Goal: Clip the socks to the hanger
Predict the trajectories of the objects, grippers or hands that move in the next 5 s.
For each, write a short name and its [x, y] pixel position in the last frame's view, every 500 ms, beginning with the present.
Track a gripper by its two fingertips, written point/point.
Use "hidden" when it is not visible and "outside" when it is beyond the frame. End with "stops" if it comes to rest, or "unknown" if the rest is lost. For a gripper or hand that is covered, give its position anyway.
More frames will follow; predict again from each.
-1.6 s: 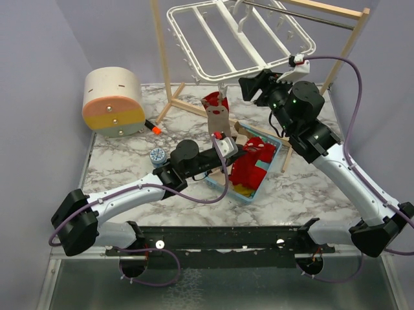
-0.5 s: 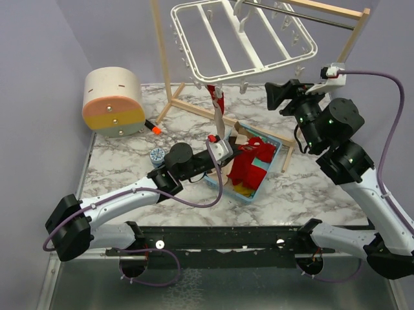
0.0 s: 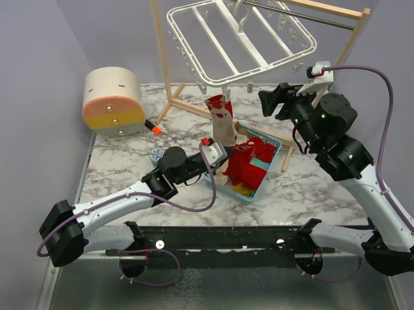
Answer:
red sock: [239, 161] [239, 160] [239, 158] [239, 158] [226, 158] [214, 157] [210, 156] stops
beige reindeer sock with red cuff: [222, 121] [229, 119] [235, 118] [235, 118] [236, 118] [236, 118] [236, 118] [235, 118] [234, 117] [232, 116] [229, 114]
robot's left gripper: [237, 149]/[237, 149] [235, 148]/[235, 148] [239, 144]/[239, 144] [239, 144]/[239, 144] [224, 149]/[224, 149] [203, 147]/[203, 147] [201, 147]/[201, 147] stops
robot's right gripper: [260, 92]/[280, 89] [250, 97]/[268, 96] [250, 93]/[260, 93] [254, 95]/[269, 95] [237, 104]/[251, 96] [205, 115]/[223, 105] [203, 102]/[222, 95] [199, 99]/[218, 94] [199, 94]/[217, 89] [200, 90]/[215, 86] [203, 84]/[216, 82]

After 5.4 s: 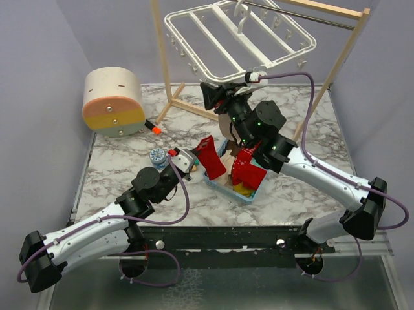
red sock: [210, 158] [211, 158] [211, 158] [210, 158] [210, 158] [210, 159] [210, 159] [211, 156] [209, 141] [203, 126] [204, 124]
beige reindeer sock with red cuff: [227, 114] [225, 118] [231, 117] [234, 117] [234, 118] [235, 118] [236, 118] [236, 118] [236, 118] [237, 118] hidden
robot's left gripper: [200, 149]/[200, 149] [201, 150]/[201, 150] [200, 150]/[200, 150] [200, 150]/[200, 150] [200, 151]/[200, 151] [200, 151]/[200, 151] [200, 151]/[200, 151] [201, 150]/[201, 150] [206, 129]/[206, 129] [196, 114]/[196, 114] [197, 111]/[197, 111]
robot's right gripper: [202, 82]/[218, 80] [199, 86]/[215, 84] [197, 95]/[213, 92] [201, 94]/[216, 91] [202, 92]/[217, 88] [204, 88]/[215, 86] [207, 85]/[213, 84] stops

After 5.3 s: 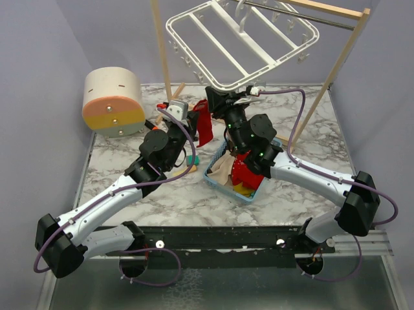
white clip hanger: [242, 42] [243, 42] [245, 42] [245, 41] [246, 41] [248, 40] [248, 40] [249, 40] stops

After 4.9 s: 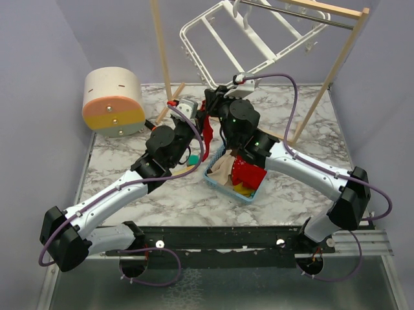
white clip hanger: [252, 38] [252, 38] [251, 37] [247, 38] [242, 39] [238, 40] [239, 39] [239, 39] [238, 39] [239, 39] [240, 36]
red sock: [207, 129] [207, 129] [207, 128] [208, 123] [208, 116] [208, 110] [204, 109] [203, 108] [203, 108] [197, 107] [191, 104]
beige reindeer sock with red cuff: hidden hidden hidden hidden hidden [231, 123] [227, 123] [226, 122] [227, 121] [220, 117] [212, 116]
robot's left gripper: [206, 110]/[206, 110] [205, 108]/[205, 108] [206, 106]/[206, 106] [206, 105]/[206, 105] [195, 103]/[208, 109] [168, 121]/[192, 132] [171, 146]/[193, 153] [180, 149]/[202, 154] [175, 145]/[197, 148] [174, 144]/[196, 146] [172, 143]/[194, 146]
robot's right gripper: [208, 90]/[213, 90] [207, 91]/[212, 92] [207, 92]/[212, 92] [205, 93]/[217, 94] [213, 94]/[231, 95] [234, 113]/[252, 112] [249, 159]/[264, 156] [246, 131]/[261, 132] [260, 68]/[268, 79] [246, 68]/[249, 74] [231, 70]/[233, 76]

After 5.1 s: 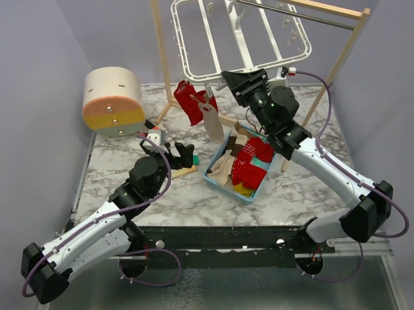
white clip hanger: [240, 35] [240, 36] [239, 38] [239, 39] [241, 38] [241, 36] [241, 34] [242, 36] [240, 36] [228, 29] [221, 22]
red sock: [189, 103] [190, 104] [194, 107] [199, 110] [196, 105] [189, 101] [185, 100] [193, 105] [197, 106] [187, 105] [175, 94]
beige reindeer sock with red cuff: [210, 116] [212, 116] [219, 120] [225, 123] [216, 113] [208, 111] [204, 112] [210, 115] [216, 115] [205, 110] [189, 103]
robot's left gripper: [170, 143]/[193, 145] [156, 118]/[180, 116] [182, 89]/[203, 83] [186, 86]/[200, 75] [189, 78]/[195, 72] [175, 59]/[181, 52] [148, 69]/[160, 51] [202, 102]/[211, 88] [217, 88]/[222, 78] [194, 69]/[195, 66] [178, 60]/[178, 58]
robot's right gripper: [223, 73]/[226, 80] [239, 85]/[252, 91] [286, 92]/[309, 95] [300, 83]/[324, 87] [296, 91]/[320, 95] [290, 96]/[313, 99] [291, 96]/[314, 99] [286, 100]/[309, 102] [286, 98]/[308, 101] [282, 102]/[303, 105] [279, 93]/[293, 105]

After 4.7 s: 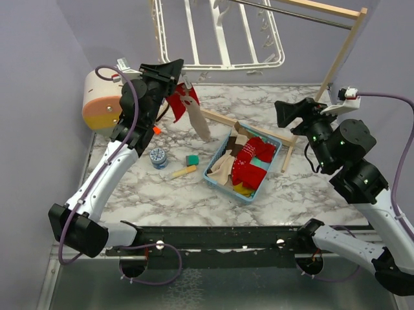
white clip hanger: [219, 24] [223, 21] [223, 19] [223, 19] [223, 19] [226, 20] [230, 22] stops
red sock: [176, 101] [174, 90] [166, 89] [168, 90] [170, 92] [174, 92] [166, 79] [170, 79] [171, 81] [173, 91] [176, 99]
beige reindeer sock with red cuff: [194, 110] [186, 99] [181, 100] [182, 102] [182, 103] [188, 105] [180, 99] [187, 101] [181, 99] [185, 105] [190, 106]
robot's left gripper: [181, 63]/[181, 60] [178, 58]/[178, 56] [177, 57]/[177, 54] [176, 55]/[176, 53] [177, 59]/[178, 50] [176, 69]/[178, 57] [189, 83]/[191, 71] [194, 82]/[197, 70] [197, 80]/[200, 68] stops
robot's right gripper: [278, 101]/[298, 105] [280, 87]/[291, 101] [286, 68]/[291, 84] [282, 58]/[285, 71] [278, 61]/[279, 64] [281, 63]/[281, 65] [278, 71]/[278, 73] [276, 73]/[276, 76] [275, 75]/[276, 82] [275, 76]/[277, 86] [288, 79]/[293, 90]

